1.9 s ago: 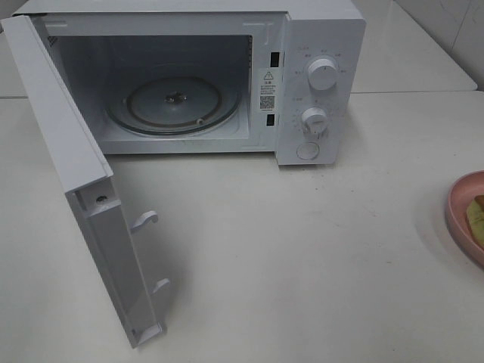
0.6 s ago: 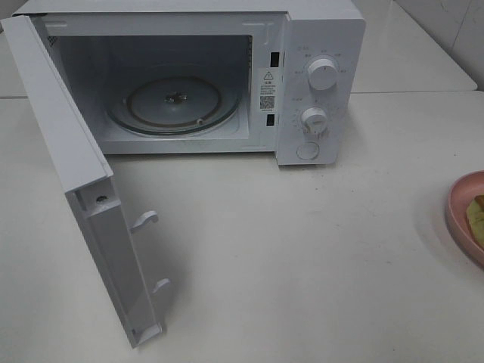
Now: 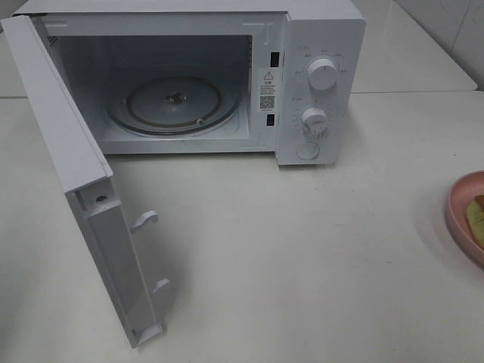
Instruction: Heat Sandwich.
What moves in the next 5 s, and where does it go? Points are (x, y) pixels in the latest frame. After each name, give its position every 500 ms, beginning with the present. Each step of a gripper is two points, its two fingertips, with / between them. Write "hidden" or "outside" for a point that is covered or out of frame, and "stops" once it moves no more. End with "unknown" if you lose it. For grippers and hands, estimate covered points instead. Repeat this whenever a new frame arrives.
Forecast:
white microwave door: (79, 175) (79, 175) (79, 175) (79, 175) (87, 170) (127, 144) (153, 118) (155, 110) (157, 101) (159, 96) (159, 96)
black robot gripper: outside outside outside outside (52, 135)/(55, 178) (103, 122)/(116, 161) (159, 92)/(181, 125) (189, 81)/(215, 112) (219, 71)/(250, 99) (234, 67)/(268, 93) (227, 70)/(263, 97)

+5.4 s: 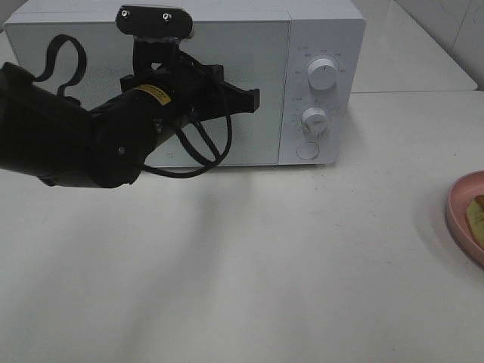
black robot gripper: (222, 73)/(258, 100) (216, 123)/(243, 149) (211, 182)/(227, 216) (111, 150)/(131, 194) outside outside outside outside outside outside outside

